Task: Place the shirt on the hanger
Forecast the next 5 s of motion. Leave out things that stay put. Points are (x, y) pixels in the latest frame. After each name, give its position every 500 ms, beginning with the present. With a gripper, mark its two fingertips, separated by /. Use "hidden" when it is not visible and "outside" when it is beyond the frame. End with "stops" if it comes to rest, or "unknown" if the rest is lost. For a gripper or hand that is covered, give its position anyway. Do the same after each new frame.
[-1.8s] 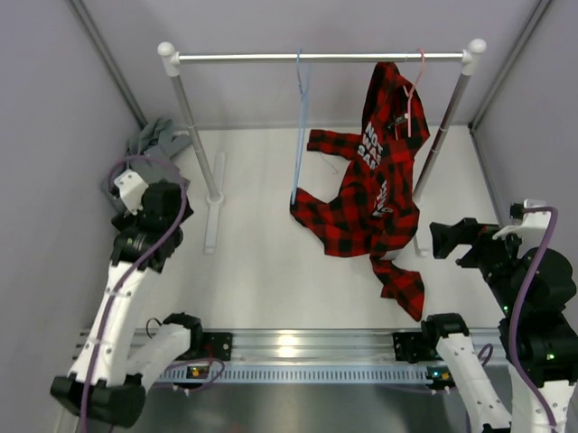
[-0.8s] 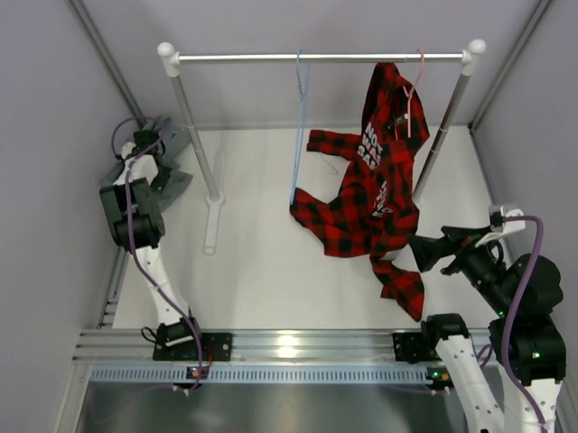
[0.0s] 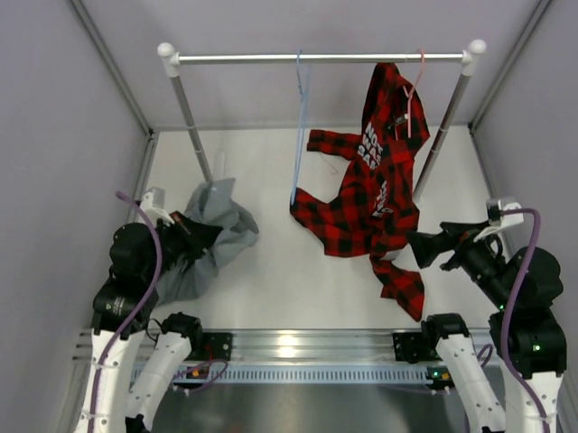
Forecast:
grey shirt: (204, 242) (228, 271) (241, 268) (242, 264) (293, 221) (326, 265) (336, 281) (336, 281) (336, 281) (336, 281) (313, 271)
robot's left gripper: (220, 227)/(220, 227) (254, 260)/(254, 260) (268, 250)/(268, 250) (266, 247)/(266, 247) (216, 212)/(227, 216) (226, 214)/(250, 220) (297, 260)/(311, 272) (299, 267)/(318, 281) (294, 263)/(311, 288) (322, 269)/(332, 294) (299, 244)/(299, 244)
robot's right gripper: (407, 230)/(439, 222) (367, 254)/(378, 238) (311, 285)/(327, 264) (299, 261)/(305, 256) (361, 190)/(362, 190) (363, 208)/(364, 208) (341, 222)/(341, 222) (331, 225)/(332, 224) (350, 227)/(351, 226) (353, 243)/(353, 242) (357, 235)/(358, 235)

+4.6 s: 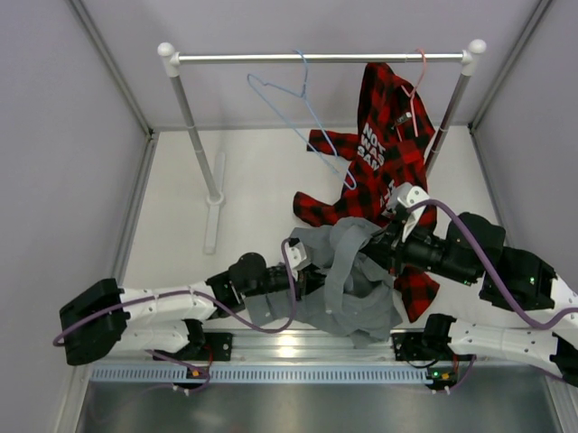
grey shirt: (336, 281) (305, 267) (275, 256) (262, 259) (268, 258) (269, 254) (269, 254) (269, 255) (272, 262) stops
robot's left gripper: (333, 277)/(334, 279) (272, 226)/(272, 226) (181, 173)/(181, 173) (227, 218)/(227, 218) (235, 215)/(260, 215) (271, 235)/(285, 239) (268, 228)/(288, 231) (287, 224)/(287, 224) (299, 236)/(299, 236) (292, 241)/(292, 241) (276, 232)/(276, 232)
robot's right gripper: (353, 243)/(353, 242) (350, 236)/(350, 236) (315, 213)/(316, 213) (317, 241)/(317, 241) (330, 233)/(330, 233) (333, 221)/(334, 221) (326, 229)/(326, 229) (327, 228)/(328, 228) (329, 238)/(351, 228) (328, 262)/(343, 248) (334, 235)/(335, 234)

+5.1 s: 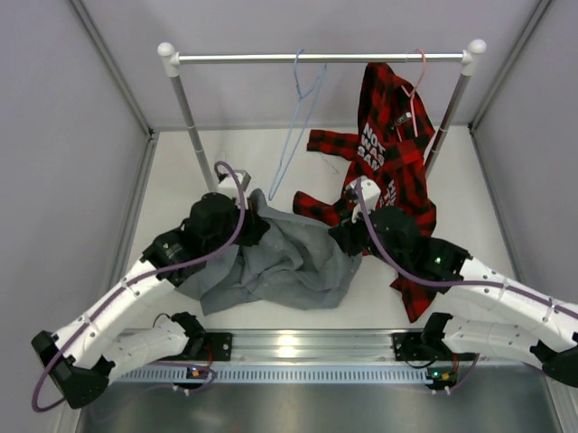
blue wire hanger: (297, 124) (295, 121) (299, 121) (300, 121) (291, 120) (326, 124) (312, 120) (315, 121) (319, 120) (318, 112) (327, 145)
robot's left gripper: (268, 226)/(268, 226) (271, 245)/(271, 245) (272, 251)/(272, 251) (269, 249)/(269, 249) (270, 249)/(270, 249) (270, 250)/(270, 250) (270, 250)/(270, 250) (270, 250)/(270, 250) (270, 249)/(270, 249) (269, 249)/(269, 249) (267, 238)/(267, 238)
robot's right gripper: (330, 230)/(333, 229) (296, 192)/(323, 182) (256, 132)/(295, 123) (293, 149)/(322, 141) (324, 156)/(328, 155) (326, 160)/(331, 158) (329, 151)/(334, 149) (330, 156)/(332, 155) (327, 152)/(327, 151) (330, 141)/(330, 141) (331, 145)/(331, 145)

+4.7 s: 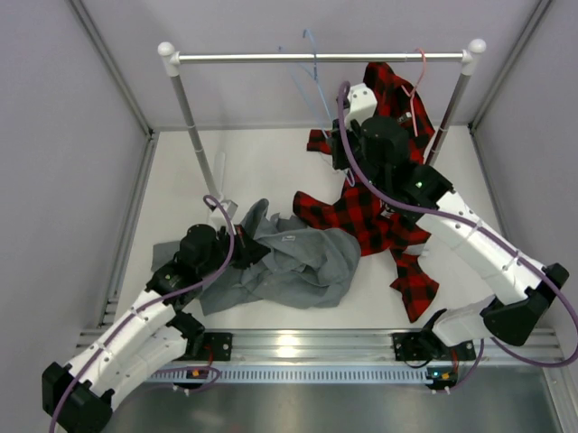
grey shirt: (273, 262) (271, 259) (269, 256) (270, 257) (262, 258) (257, 253) (258, 252) (260, 246) (263, 247) (267, 253) (266, 259)
blue wire hanger: (317, 108) (337, 179) (350, 241) (341, 247) (313, 242) (301, 228) (298, 223) (308, 220) (316, 225) (321, 235) (322, 247)
robot's left gripper: (269, 249)/(269, 249) (273, 225)/(273, 225) (274, 213)/(274, 213) (282, 221)/(282, 221) (284, 225)/(284, 225) (275, 226)/(275, 226) (290, 223)/(290, 223) (297, 215)/(313, 238) (264, 168)/(284, 213) (315, 188)/(315, 228) (320, 223)/(316, 242)
robot's right gripper: (327, 139)/(328, 139) (349, 181)/(349, 181) (382, 277)/(382, 277) (365, 280)/(365, 280) (337, 261)/(337, 261) (321, 252)/(321, 252) (315, 249)/(315, 248) (320, 245)/(321, 244) (328, 246)/(328, 246) (340, 259)/(340, 259) (341, 270)/(341, 270)

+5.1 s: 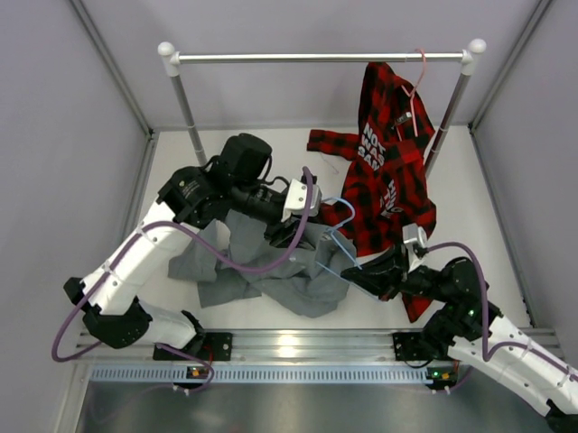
blue wire hanger: (322, 250) (318, 251) (320, 252) (314, 256) (319, 259) (315, 252) (296, 217) (291, 202) (286, 208) (279, 225) (276, 235)
robot's left gripper: (319, 228)/(315, 248) (316, 234)/(312, 251) (312, 226)/(308, 251) (307, 243)/(307, 244) (312, 246)/(311, 248) (311, 246)/(311, 247) (286, 216)/(287, 217) (282, 202)/(283, 203) (277, 204)/(279, 205) (256, 235)/(257, 236) (254, 239)/(255, 240)
robot's right gripper: (341, 272)/(341, 272) (341, 274)/(341, 274) (344, 275)/(344, 274) (343, 277)/(343, 276) (339, 278)/(339, 278) (334, 276)/(334, 270) (369, 245)/(386, 230) (325, 258)/(335, 258) (330, 240)/(331, 240) (348, 198)/(348, 198) (353, 193)/(353, 193)

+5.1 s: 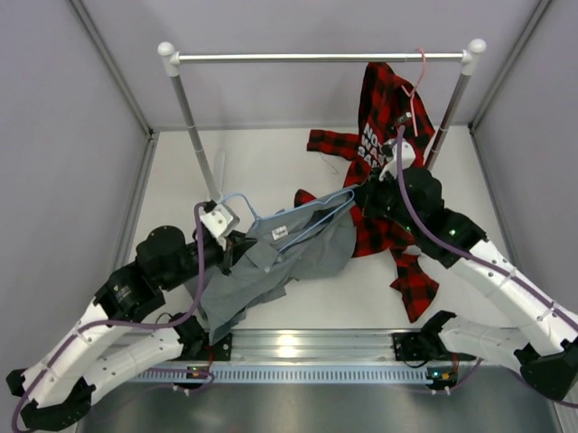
grey shirt: (268, 257) (273, 253) (274, 240) (270, 222) (275, 236) (291, 274) (294, 283) (298, 266) (303, 251) (302, 252) (287, 247)
blue wire hanger: (276, 233) (279, 226) (281, 196) (280, 162) (289, 192) (320, 255) (326, 270) (343, 238) (350, 221) (350, 230) (343, 241)
robot's left gripper: (254, 238)/(255, 239) (261, 235)/(262, 236) (259, 220)/(260, 221) (269, 173)/(270, 174) (256, 183)/(257, 184) (303, 248)/(303, 250) (308, 264)/(308, 266) (233, 183)/(262, 211) (218, 229)/(246, 234) (202, 211)/(202, 211) (185, 177)/(185, 177)
robot's right gripper: (353, 191)/(353, 191) (354, 189)/(354, 189) (330, 211)/(330, 211) (297, 207)/(297, 207) (296, 246)/(311, 229) (335, 252)/(348, 217) (302, 250)/(302, 250) (319, 211)/(319, 210) (331, 183)/(332, 183) (335, 196)/(336, 195) (344, 205)/(345, 204)

